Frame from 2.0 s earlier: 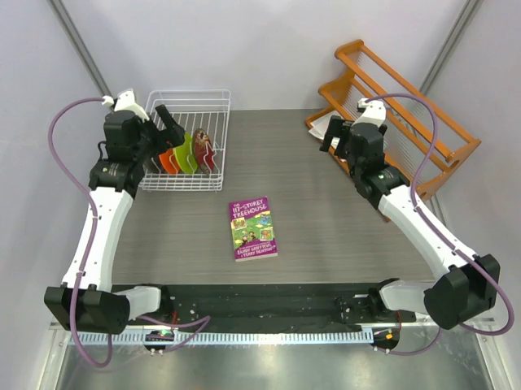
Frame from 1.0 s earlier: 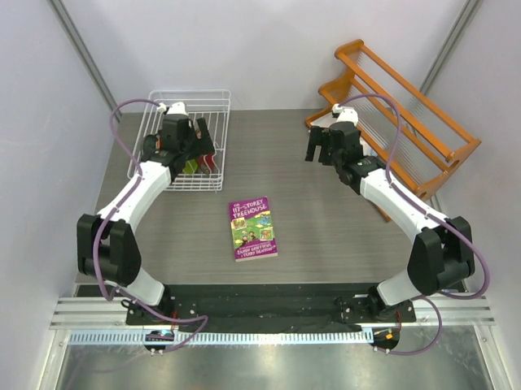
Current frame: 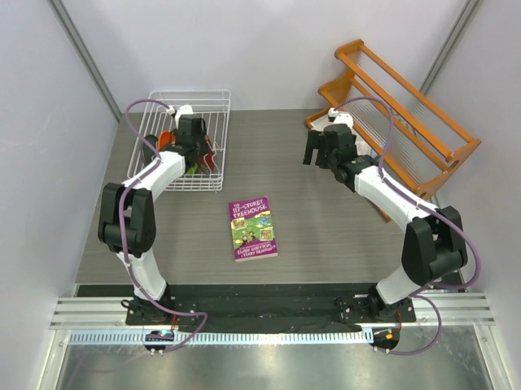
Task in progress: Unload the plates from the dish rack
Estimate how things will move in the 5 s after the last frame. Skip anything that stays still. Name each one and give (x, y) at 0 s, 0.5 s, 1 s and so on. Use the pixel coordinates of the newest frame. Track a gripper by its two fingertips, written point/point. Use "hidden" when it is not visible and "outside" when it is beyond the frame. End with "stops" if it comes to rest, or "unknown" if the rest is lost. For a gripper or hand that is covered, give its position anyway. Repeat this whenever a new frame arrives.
red floral plate: (204, 151) (204, 151) (204, 150) (204, 142) (231, 148) (253, 158) (263, 159) (280, 167) (300, 177) (300, 183) (302, 186)
robot's left gripper: (193, 149)/(202, 146) (195, 149)/(198, 148) (194, 147)/(197, 147) (187, 139)/(190, 139) (220, 151)/(223, 150) (243, 155)/(245, 154) (248, 158)/(249, 157) (225, 159)/(245, 150) (185, 155)/(212, 148) (182, 159)/(209, 152) (180, 159)/(207, 152)
robot's right gripper: (308, 155)/(334, 157) (306, 157)/(332, 159) (304, 155)/(329, 157) (304, 158)/(328, 160) (280, 154)/(300, 157) (270, 159)/(284, 164) (274, 161)/(274, 161) (304, 164)/(305, 165) (316, 180)/(317, 180) (313, 185)/(315, 187) (314, 189)/(323, 194)

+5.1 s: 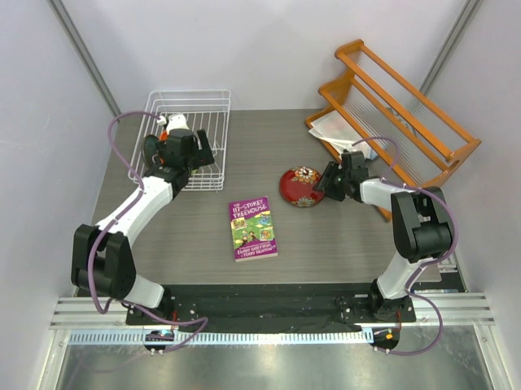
lime green plate: (186, 153) (186, 153) (187, 153) (190, 151) (188, 144) (201, 142) (231, 151) (249, 157) (253, 155) (274, 164) (309, 174)
robot's left gripper: (179, 159)/(206, 152) (169, 159)/(195, 152) (175, 153)/(187, 149) (180, 152)/(181, 151) (175, 148)/(175, 147) (189, 146)/(189, 146) (219, 153)/(220, 153) (237, 160)/(238, 160) (241, 157)/(241, 157) (219, 164)/(241, 156) (177, 158)/(205, 151)
robot's right gripper: (314, 188)/(324, 194) (316, 179)/(330, 183) (324, 172)/(326, 172) (322, 173)/(324, 174) (311, 173)/(327, 177) (288, 165)/(307, 170) (264, 159)/(276, 166) (261, 156)/(266, 160) (265, 157)/(266, 157) (297, 160)/(297, 161) (325, 180)/(326, 181)

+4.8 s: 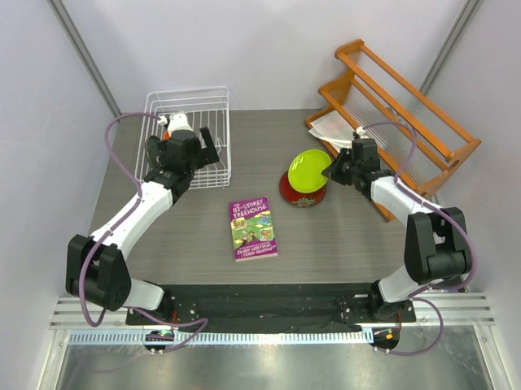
lime green plate: (310, 171) (307, 181) (305, 183) stops
orange plate: (173, 151) (173, 151) hidden (173, 151) (173, 151) (176, 151) (175, 147) (177, 135) (237, 152) (262, 159) (291, 162)
robot's left gripper: (185, 156)/(212, 148) (171, 162)/(199, 154) (163, 164)/(190, 155) (156, 164)/(182, 154) (153, 158)/(175, 149) (165, 149)/(166, 148) (165, 148)/(165, 147) (166, 137)/(166, 137) (232, 157)/(232, 157) (253, 160)/(253, 160) (231, 164)/(253, 157)
robot's right gripper: (325, 173)/(325, 174) (320, 182)/(322, 183) (313, 183)/(328, 189) (316, 180)/(336, 185) (318, 179)/(337, 184) (316, 178)/(334, 182) (315, 178)/(334, 182) (312, 171)/(332, 175) (283, 163)/(300, 167) (275, 162)/(286, 165) (300, 163)/(301, 163)

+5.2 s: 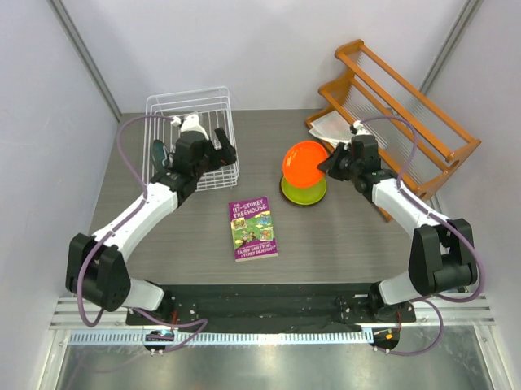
orange plate: (305, 164) (309, 178) (306, 183) stops
dark teal plate: (161, 158) (161, 158) hidden hidden (161, 158) (161, 158) (162, 159) (160, 156) (159, 146) (200, 145) (257, 158)
robot's left gripper: (208, 157)/(234, 150) (164, 158)/(193, 149) (149, 161)/(176, 150) (147, 165)/(174, 154) (147, 163)/(171, 153) (149, 161)/(162, 154) (156, 159)/(157, 159) (153, 159)/(155, 158) (144, 147)/(146, 146) (190, 148)/(191, 148) (245, 158)/(246, 157)
robot's right gripper: (320, 167)/(320, 167) (323, 182)/(323, 183) (313, 183)/(325, 187) (315, 180)/(332, 185) (317, 179)/(335, 184) (316, 182)/(333, 186) (314, 183)/(332, 188) (316, 175)/(336, 179) (318, 174)/(338, 179) (304, 168)/(323, 172) (282, 167)/(298, 171)

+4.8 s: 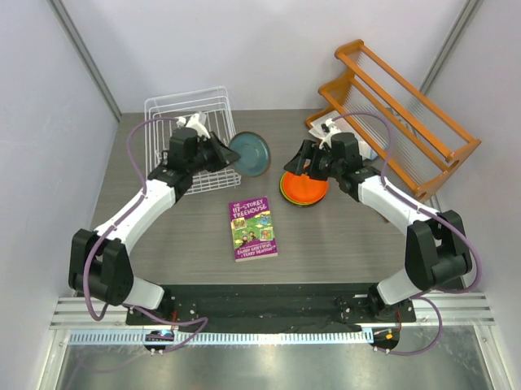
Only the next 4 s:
dark teal plate: (248, 154) (271, 165) (268, 163) (295, 171) (308, 179) (306, 182) stops
robot's left gripper: (236, 155)/(238, 155) (259, 166)/(261, 165) (252, 167)/(260, 163) (235, 164)/(259, 159) (207, 162)/(235, 158) (198, 163)/(226, 159) (197, 164)/(226, 160) (187, 166)/(216, 160) (170, 184)/(200, 178)
robot's right gripper: (286, 167)/(303, 171) (276, 164)/(289, 168) (283, 161)/(284, 162) (310, 169)/(312, 170) (323, 177)/(325, 178) (314, 177)/(321, 180) (317, 175)/(334, 181) (335, 182)/(356, 184) (339, 189)/(362, 191)

